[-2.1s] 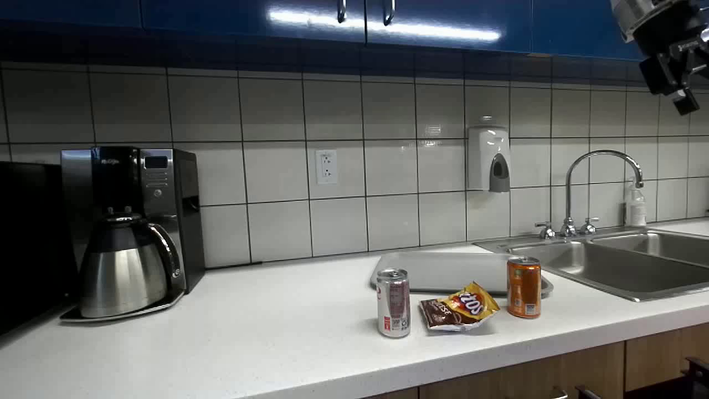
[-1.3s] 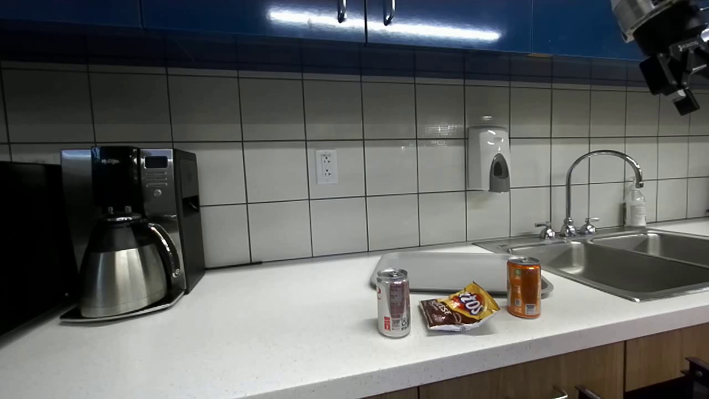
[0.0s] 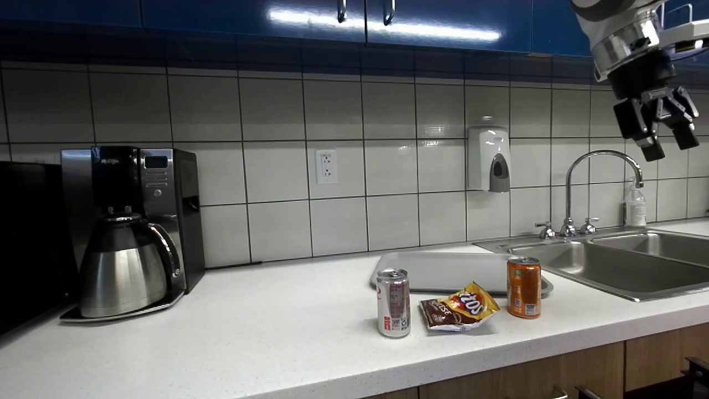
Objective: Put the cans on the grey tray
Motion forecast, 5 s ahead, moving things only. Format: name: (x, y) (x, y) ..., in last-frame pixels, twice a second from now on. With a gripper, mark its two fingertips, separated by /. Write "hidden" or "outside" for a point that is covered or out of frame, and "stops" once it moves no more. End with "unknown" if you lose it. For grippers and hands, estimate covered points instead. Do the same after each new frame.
gripper: (687, 148)/(660, 158) (668, 161)/(640, 169) (643, 180)/(617, 187) (615, 198)/(593, 206) (592, 221)/(575, 232) (574, 240)/(558, 253) (568, 261)/(553, 275) (554, 267)/(536, 281) (546, 272)/(526, 287) (541, 275)/(521, 289) (537, 281)/(523, 291)

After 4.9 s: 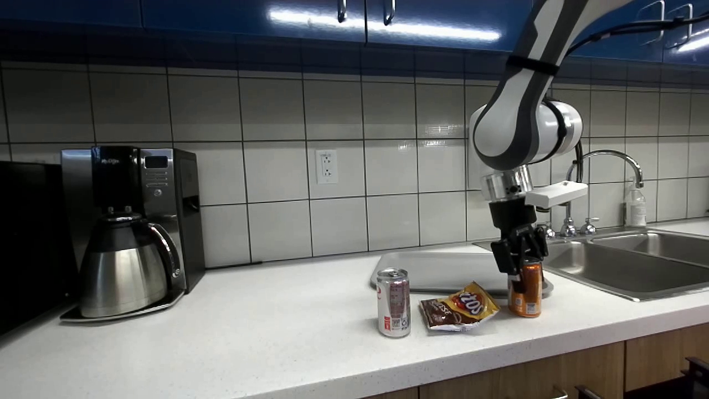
orange soda can: (525, 287) (524, 285) (517, 269) (519, 257) (520, 252) (514, 252) (512, 257) (509, 261) stops
gripper: (537, 282)/(523, 291) (535, 280)/(522, 290) (529, 265)/(515, 275) (533, 254)/(518, 263) (534, 248)/(517, 256) (526, 249)/(509, 257) (523, 258)/(506, 267) (520, 261)/(502, 269) (522, 255)/(497, 266) (520, 249)/(493, 260) (515, 231)/(488, 242)

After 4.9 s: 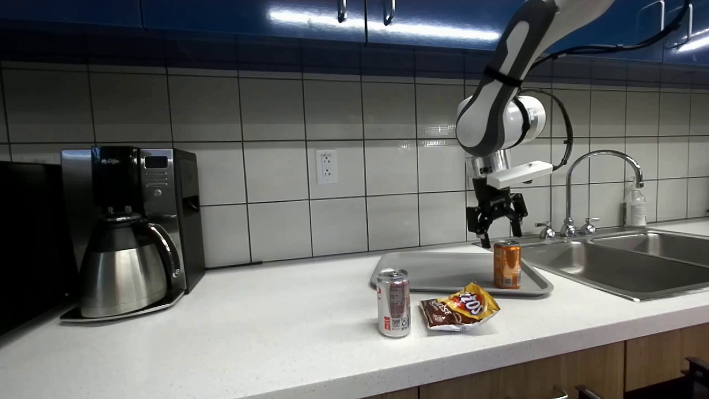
gripper: (516, 237)/(489, 248) (512, 224)/(484, 234) (504, 221)/(477, 231) (499, 215)/(472, 225) (499, 214)/(474, 224) (480, 209)/(454, 220) (455, 203)/(430, 215) (437, 211)/(412, 224) (417, 223)/(391, 236) (401, 229)/(374, 242) (391, 237)/(364, 249)

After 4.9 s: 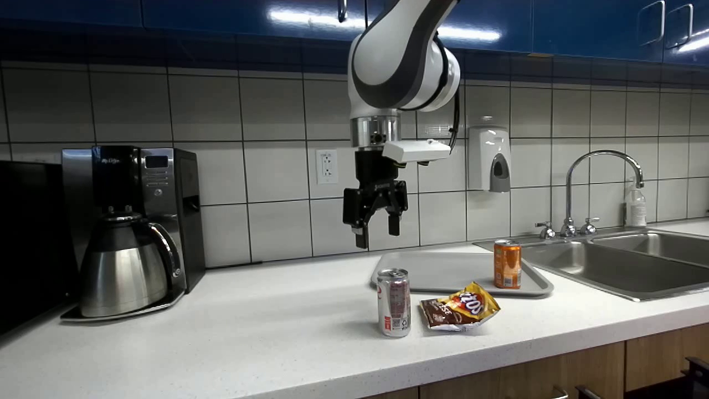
silver soda can: (393, 303) (393, 303) (393, 303) (393, 303) (393, 303) (393, 303) (393, 303) (389, 296) (384, 280) (389, 263) (404, 253)
gripper: (392, 234)/(365, 246) (396, 248)/(370, 261) (403, 260)/(378, 274) (403, 268)/(378, 283) (403, 277)/(378, 293) (403, 284)/(379, 300) (402, 292)/(385, 304) (401, 291)/(385, 302) (391, 270)/(376, 280) (397, 254)/(382, 264) (413, 244)/(399, 254)

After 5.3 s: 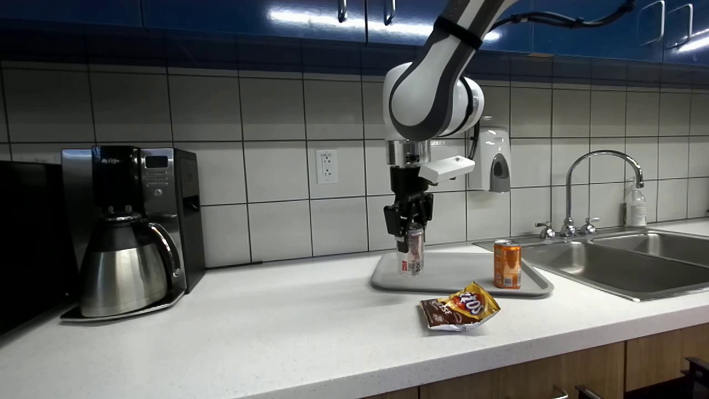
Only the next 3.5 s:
silver soda can: (411, 249) (418, 253) (425, 257) (432, 261) stops
gripper: (419, 241)/(405, 251) (431, 240)/(417, 249) (438, 246)/(423, 255) (440, 253)/(425, 261) (442, 245)/(420, 257) (441, 238)/(419, 249) (440, 219)/(417, 231) (440, 202)/(418, 215)

